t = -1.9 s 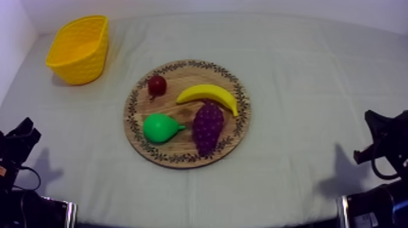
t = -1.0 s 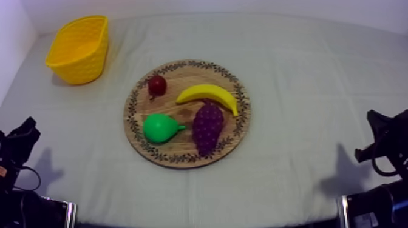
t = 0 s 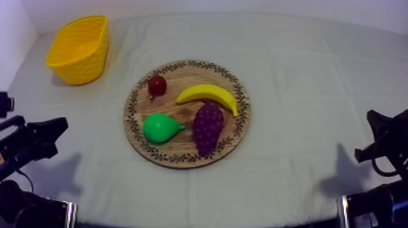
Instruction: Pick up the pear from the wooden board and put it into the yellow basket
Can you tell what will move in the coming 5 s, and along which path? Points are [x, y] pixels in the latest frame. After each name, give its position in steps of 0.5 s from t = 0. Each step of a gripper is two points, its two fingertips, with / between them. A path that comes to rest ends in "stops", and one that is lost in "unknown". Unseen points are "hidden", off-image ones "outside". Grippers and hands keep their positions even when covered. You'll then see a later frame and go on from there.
robot's left gripper: [68, 124]/[68, 124] [75, 109]/[75, 109] [105, 101]/[105, 101] [134, 78]/[135, 78] [145, 78]/[145, 78] [142, 78]/[142, 78] [141, 77]/[142, 79] [136, 69]/[142, 84] [131, 75]/[139, 102] [134, 93]/[144, 130] [144, 108]/[152, 143]

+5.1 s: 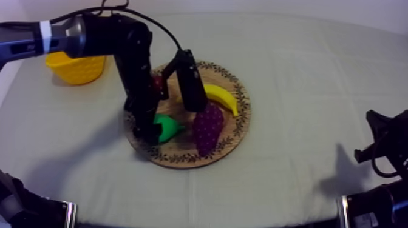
green pear: [161, 128] [161, 128] [162, 127] [162, 108] [162, 84] [163, 61] [147, 48] [130, 34] [129, 37] [112, 16] [80, 8]
robot's left gripper: [144, 110]/[153, 144] [144, 115]/[154, 148] [148, 117]/[158, 144] [148, 120]/[157, 142] [151, 104]/[162, 128] [143, 63]/[157, 88] [129, 53]/[147, 75] [114, 43]/[139, 55] [115, 49]/[145, 51] [99, 29]/[126, 29] [69, 19]/[92, 15]

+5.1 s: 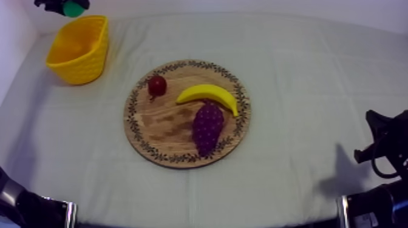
green pear: [74, 6] [74, 17] [74, 28] [75, 38] [77, 45] [80, 51] [76, 57] [76, 58] [85, 51] stops
robot's left gripper: [63, 17]/[86, 13] [50, 16]/[71, 11] [60, 34]/[80, 29] [67, 48]/[87, 45] [61, 52]/[90, 47] [56, 46]/[86, 41] [48, 38]/[76, 32] [38, 35]/[62, 31] [23, 41]/[42, 37] [15, 56]/[28, 54] [14, 84]/[23, 84]

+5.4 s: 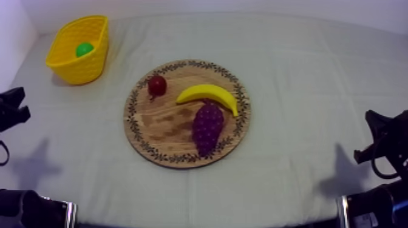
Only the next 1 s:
robot's left gripper: [21, 96]/[22, 96] [32, 120]/[32, 120] [30, 125]/[30, 125]

